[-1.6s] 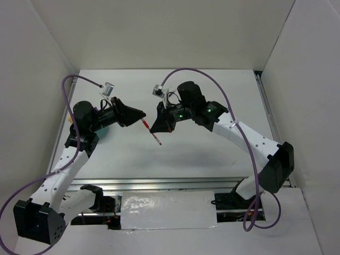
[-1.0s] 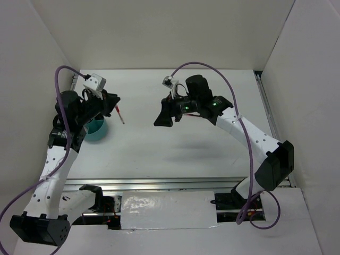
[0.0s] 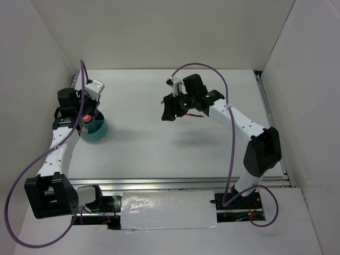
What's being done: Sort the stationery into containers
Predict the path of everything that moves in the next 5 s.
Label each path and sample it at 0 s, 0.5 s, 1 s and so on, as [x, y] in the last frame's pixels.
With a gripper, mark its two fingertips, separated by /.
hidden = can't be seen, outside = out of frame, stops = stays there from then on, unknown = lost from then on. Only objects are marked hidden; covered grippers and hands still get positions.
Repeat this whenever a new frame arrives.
red pen with clear barrel: [93, 122] [100, 125] [111, 140] [113, 144] [113, 144] [113, 144] [113, 139] [113, 132] [100, 116] [97, 116] [97, 119]
robot's left gripper: [97, 101]/[99, 102] [95, 102]/[103, 106] [96, 100]/[105, 104] [121, 118]/[125, 126] [117, 132]/[123, 139] [121, 134]/[125, 139] [123, 138]/[124, 139] [125, 121]/[126, 122] [107, 109]/[108, 110] [101, 104]/[103, 106] [101, 108]/[103, 109]
robot's right gripper: [163, 119]/[170, 114] [199, 105]/[209, 104] [221, 110]/[229, 109] [216, 109]/[224, 109] [211, 108]/[219, 108] [210, 111]/[218, 110] [211, 111]/[217, 111] [211, 110]/[217, 110] [208, 110]/[215, 110] stops

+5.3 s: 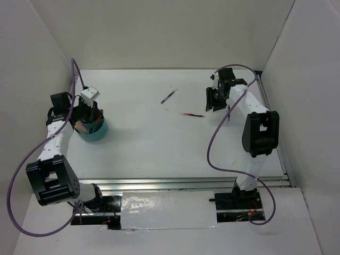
blue pen: [229, 114] [229, 114] [229, 114] [231, 115] [216, 118] [189, 126] [172, 137] [165, 142] [162, 144] hidden hidden
robot's left gripper: [101, 111]/[102, 112] [95, 110]/[105, 116] [103, 99]/[114, 107] [110, 99]/[120, 109] [118, 112]/[127, 122] [145, 128]/[146, 142] [168, 143]/[165, 156] [174, 149]/[170, 158] [174, 154]/[173, 155] [166, 122]/[166, 124] [120, 110]/[121, 111]
robot's right gripper: [206, 111]/[213, 111] [207, 112]/[214, 112] [221, 112]/[228, 112] [229, 115]/[236, 115] [229, 111]/[229, 111] [185, 122]/[185, 122] [167, 137]/[167, 137] [163, 138]/[163, 138] [159, 139]/[161, 140] [186, 111]/[196, 111] [216, 96]/[230, 94]

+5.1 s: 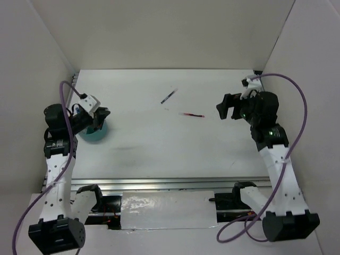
pink and black pen: [192, 115] [192, 115] [192, 115] [192, 115] [192, 115] [192, 115] [192, 115] [193, 121] [170, 113] [156, 128] [149, 129]
robot's left gripper: [109, 109]/[110, 110] [100, 111]/[101, 112] [101, 113]/[102, 114] [99, 109]/[104, 116] [112, 105]/[117, 116] [117, 107]/[122, 118] [118, 108]/[124, 119] [120, 111]/[126, 122] [125, 110]/[132, 117] [130, 105]/[135, 110] [133, 107]/[137, 112]
robot's right gripper: [218, 105]/[236, 102] [210, 113]/[226, 106] [207, 117]/[220, 110] [208, 109]/[214, 105] [198, 115]/[202, 110] [196, 117]/[199, 112] [195, 119]/[196, 115] [195, 120]/[195, 120] [170, 116]/[170, 116] [158, 130]/[158, 130] [151, 132]/[151, 132]

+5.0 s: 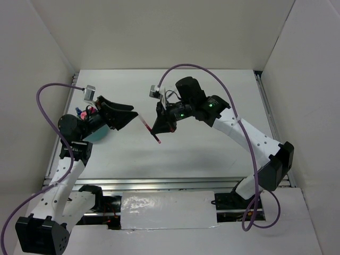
pink and black pen: [149, 129] [147, 126] [143, 125] [117, 111] [100, 117] [98, 121] hidden hidden hidden hidden [99, 122]
robot's left gripper: [133, 107]/[137, 112] [136, 110]/[139, 114] [138, 112]/[138, 112] [119, 98]/[120, 99] [102, 106]/[103, 107] [99, 108]/[101, 109] [96, 107]/[103, 112] [126, 87]/[133, 93] [155, 98]/[161, 101] [158, 98]/[164, 102] [165, 101]/[168, 103]
robot's right gripper: [151, 132]/[151, 132] [148, 130]/[148, 130] [146, 134]/[147, 127] [157, 120]/[163, 108] [158, 121]/[164, 111] [159, 121]/[165, 111] [160, 121]/[165, 111] [167, 111]/[174, 105] [189, 105]/[198, 104] [194, 105]/[201, 105] [195, 104]/[203, 105]

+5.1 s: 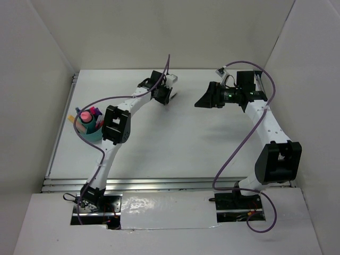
black pen with clear cap: [171, 98] [167, 106] [169, 100] [169, 96] [169, 92] [167, 99] [164, 107] [162, 115] stops
robot's left gripper: [166, 102]/[167, 103] [157, 118]/[158, 118] [161, 110]/[162, 110] [164, 106]/[164, 106] [165, 103]/[165, 103] [165, 102]/[165, 102] [165, 102]/[166, 102] [151, 94]/[155, 96] [155, 94]/[159, 97] [160, 96]/[162, 100] [162, 96]/[164, 99]
robot's right gripper: [195, 104]/[203, 105] [197, 111]/[205, 109] [188, 104]/[193, 99] [174, 96]/[178, 95] [170, 90]/[172, 91] [168, 88]/[169, 88] [165, 91]/[165, 91] [162, 113]/[162, 113] [160, 118]/[160, 118] [162, 115]/[162, 115] [159, 116]/[159, 116]

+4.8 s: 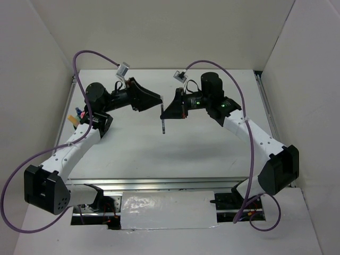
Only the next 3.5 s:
black pen with clear cap: [163, 115] [159, 115] [147, 109] [103, 114] [96, 118] [97, 122] [98, 122] hidden
robot's left gripper: [161, 96]/[162, 100] [163, 98]/[164, 99] [155, 95]/[157, 96] [106, 101]/[108, 103] [99, 106]/[100, 108] [100, 112]/[102, 114] [97, 111]/[102, 118] [116, 97]/[126, 111]
robot's right gripper: [160, 116]/[160, 116] [157, 116]/[157, 116] [157, 118]/[163, 112] [174, 110]/[181, 105] [175, 111]/[181, 106] [174, 112]/[180, 108] [174, 112]/[181, 108] [204, 108]/[219, 102]

